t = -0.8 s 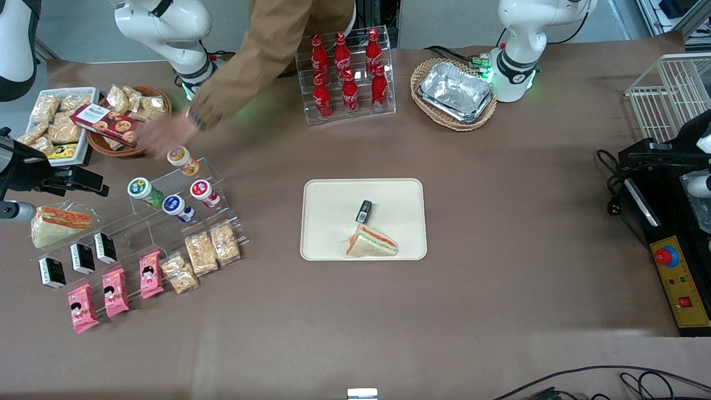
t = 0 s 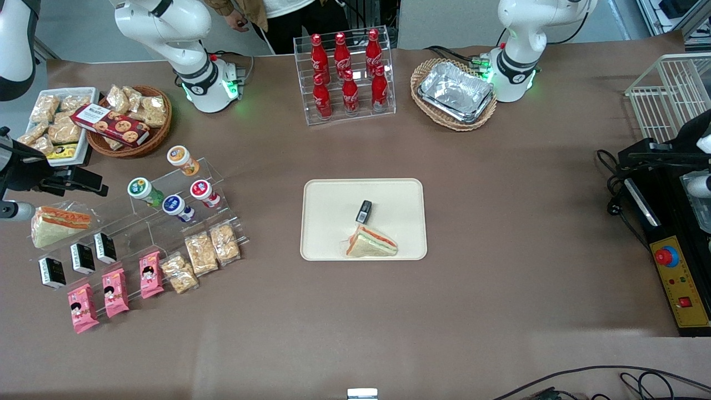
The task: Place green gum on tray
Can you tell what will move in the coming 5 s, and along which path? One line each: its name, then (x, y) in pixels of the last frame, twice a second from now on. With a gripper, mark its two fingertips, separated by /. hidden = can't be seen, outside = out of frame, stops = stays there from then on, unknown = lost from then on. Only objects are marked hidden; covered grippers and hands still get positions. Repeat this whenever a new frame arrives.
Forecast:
green gum bottle: (146, 192) (146, 192) (146, 192) (146, 192) (146, 192) (146, 192) (141, 194) (135, 195) (125, 194) (101, 181) (112, 171)
gripper: (67, 192)/(106, 191) (65, 173)/(104, 172) (88, 167)/(124, 166) (107, 176)/(140, 175) (122, 181)/(154, 180) (128, 185)/(159, 184) (134, 190)/(158, 190) (128, 193)/(150, 192) (115, 191)/(136, 189) (81, 175)/(105, 172) (95, 165)/(120, 162)

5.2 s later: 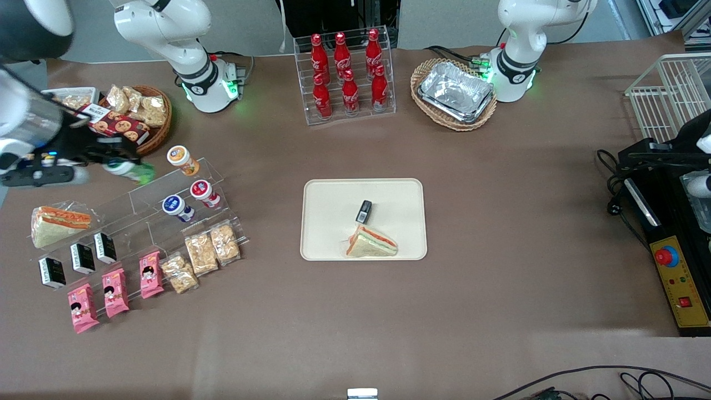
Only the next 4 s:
green gum bottle: (130, 170) (226, 160) (282, 185) (304, 199) (314, 200) stops
gripper: (116, 163)/(140, 160) (217, 151)/(241, 154) (274, 175)/(294, 179) (299, 192)/(317, 195) (311, 196)/(328, 199) (309, 195)/(332, 199) (292, 198)/(320, 206) (205, 202)/(237, 207) (132, 189)/(168, 190)

